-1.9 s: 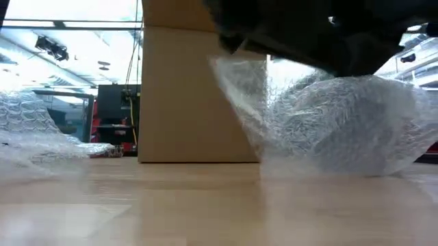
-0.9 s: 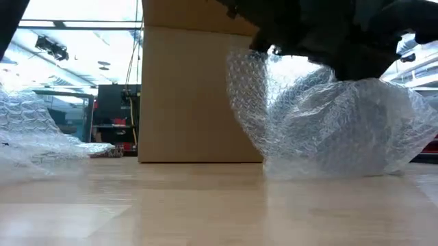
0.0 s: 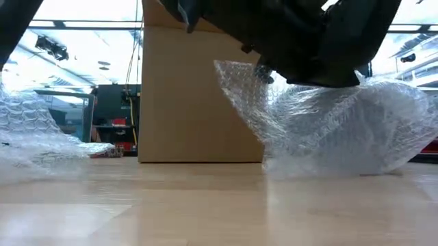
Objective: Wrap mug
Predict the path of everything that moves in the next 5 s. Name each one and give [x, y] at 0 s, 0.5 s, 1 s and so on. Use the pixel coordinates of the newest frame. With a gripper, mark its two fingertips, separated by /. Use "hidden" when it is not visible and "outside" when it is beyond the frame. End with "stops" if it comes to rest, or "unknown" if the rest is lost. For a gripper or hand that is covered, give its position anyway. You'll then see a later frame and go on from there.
dark mug: [352, 130] [349, 130] [347, 129] [363, 127] [381, 125] [376, 126] [372, 126] stops
clear bubble wrap sheet: [333, 122] [326, 122] [320, 123] [327, 122] [339, 122] [339, 122] [339, 122] [337, 122] [336, 123] [338, 123] [342, 122]
left gripper: [355, 85]/[358, 79] [321, 70]/[328, 59] [301, 61]/[310, 46] outside outside outside [322, 0]/[335, 0] [393, 65]/[407, 57] [363, 66]/[370, 61] outside outside
right gripper: [339, 103]/[349, 103] [342, 112]/[352, 112] [344, 116]/[355, 116] [359, 106]/[370, 106] [379, 97]/[391, 97] [375, 100]/[387, 100] [371, 103]/[383, 103] [369, 100]/[381, 100] [346, 79]/[356, 79] [338, 74]/[352, 78] [343, 73]/[359, 78]

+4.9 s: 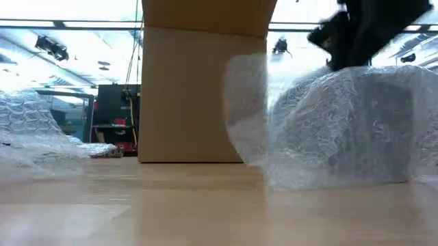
dark mug: [372, 126] [377, 123] [386, 128] [383, 127] [404, 128] stops
clear bubble wrap sheet: [339, 124] [355, 115] [361, 117] [373, 126] [389, 121] [391, 116] [389, 115] [384, 113] [381, 112] [381, 112] [381, 117]
left gripper: outside outside outside outside outside [328, 73]/[334, 51] [350, 102]/[351, 66] [330, 85]/[320, 61] [316, 79]/[305, 65] [306, 82]/[301, 73] [268, 26]/[273, 21]
right gripper: [333, 70]/[349, 77] [383, 85]/[397, 85] [349, 53]/[361, 57] [382, 97]/[394, 97] [385, 84]/[398, 84] [369, 73]/[382, 74] [385, 79]/[399, 79] [400, 83]/[415, 83] [397, 81]/[409, 81] [381, 73]/[390, 74] [340, 71]/[347, 75]

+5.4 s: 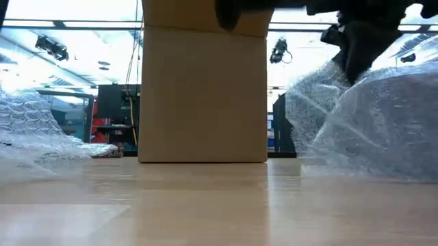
dark mug: [404, 128] [404, 128] [404, 128] [404, 128] [404, 128] [404, 128] [403, 128] [402, 128] [394, 128] [393, 126] [400, 123]
clear bubble wrap sheet: [379, 122] [381, 123] [381, 124] [383, 124] [388, 124] [392, 124] [395, 122] [394, 122] [392, 122] [394, 119] [399, 115]
left gripper: [315, 5]/[322, 0] [329, 57]/[339, 55] [314, 85]/[318, 79] [316, 95]/[320, 88] [326, 94]/[333, 88] [333, 86]/[340, 80] [350, 69]/[357, 62] [374, 45]/[383, 37] [401, 51]/[409, 42] [402, 74]/[410, 64] [383, 93]/[391, 85]
right gripper: [348, 81]/[355, 84] [364, 86]/[374, 88] [353, 79]/[366, 78] [334, 80]/[348, 76] [383, 95]/[396, 95] [394, 86]/[407, 87] [414, 89]/[422, 87] [425, 92]/[436, 90] [425, 87]/[436, 85] [429, 79]/[437, 76] [424, 68]/[437, 65]

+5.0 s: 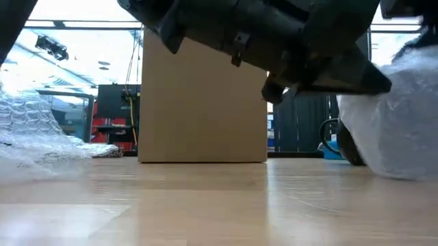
dark mug: [400, 123] [398, 128] [400, 128] [400, 128] [400, 128] [400, 128] [396, 128] [391, 128] [385, 124] [381, 122] [384, 125]
clear bubble wrap sheet: [399, 115] [398, 121] [399, 120] [399, 120] [399, 120] [399, 120] [396, 119] [393, 118] [387, 118] stops
left gripper: [383, 93]/[391, 85] [390, 83]/[397, 75] [388, 88]/[395, 81] [389, 87]/[396, 79] [390, 85]/[397, 77] [391, 83]/[398, 75] [390, 83]/[397, 75] [388, 84]/[396, 77] [386, 74]/[393, 67] [383, 67]/[391, 61] [380, 73]/[387, 66]
right gripper: [424, 68]/[437, 65] [411, 70]/[437, 66] [392, 53]/[423, 57] [387, 51]/[412, 60] [387, 56]/[410, 62] [387, 61]/[408, 65] [384, 59]/[404, 64] [381, 56]/[400, 61] [386, 73]/[403, 75] [391, 86]/[405, 86] [392, 88]/[406, 88]

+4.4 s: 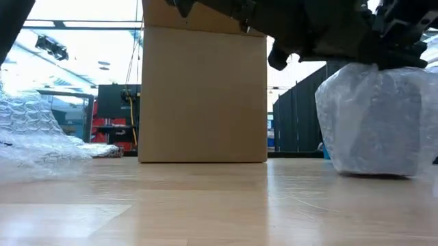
dark mug: [381, 122] [384, 124] [387, 127] [387, 128] [387, 128] [388, 128] [391, 128] [393, 126] stops
clear bubble wrap sheet: [383, 118] [385, 120] [388, 122] [389, 120] [389, 120] [389, 120] [391, 122] [394, 121] [396, 120] [394, 120] [392, 120]
left gripper: [384, 66]/[391, 59] [381, 72]/[388, 65] [377, 78]/[385, 71] [370, 82]/[377, 75] [366, 84]/[373, 77] [367, 83]/[374, 76] [375, 72]/[382, 65] [370, 74]/[378, 67] [366, 77]/[373, 70] [354, 81]/[361, 75] [352, 84]/[359, 77]
right gripper: [391, 86]/[404, 86] [392, 88]/[405, 87] [393, 90]/[406, 89] [375, 79]/[388, 81] [364, 69]/[374, 75] [367, 75]/[378, 80] [387, 95]/[400, 95] [388, 94]/[402, 94] [389, 92]/[405, 92] [373, 77]/[390, 78] [367, 68]/[385, 70]

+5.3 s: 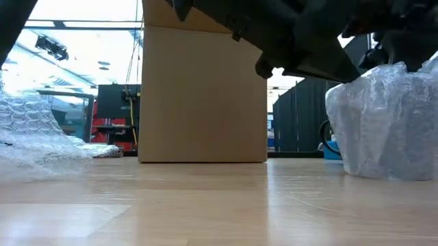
left gripper: [352, 83]/[360, 77] [353, 87]/[361, 80] [355, 87]/[362, 80] [355, 88]/[362, 81] [355, 89]/[362, 81] [355, 89]/[362, 81] [355, 88]/[362, 81] [355, 88]/[361, 81] [343, 50]/[350, 42] [334, 39]/[341, 31] [347, 90]/[354, 81]
right gripper: [390, 85]/[407, 85] [387, 77]/[403, 79] [383, 96]/[398, 96] [373, 86]/[390, 88] [363, 76]/[381, 80] [364, 62]/[382, 66] [364, 49]/[382, 52] [365, 35]/[383, 38] [379, 28]/[404, 34] [393, 23]/[424, 38] [404, 41]/[436, 68]

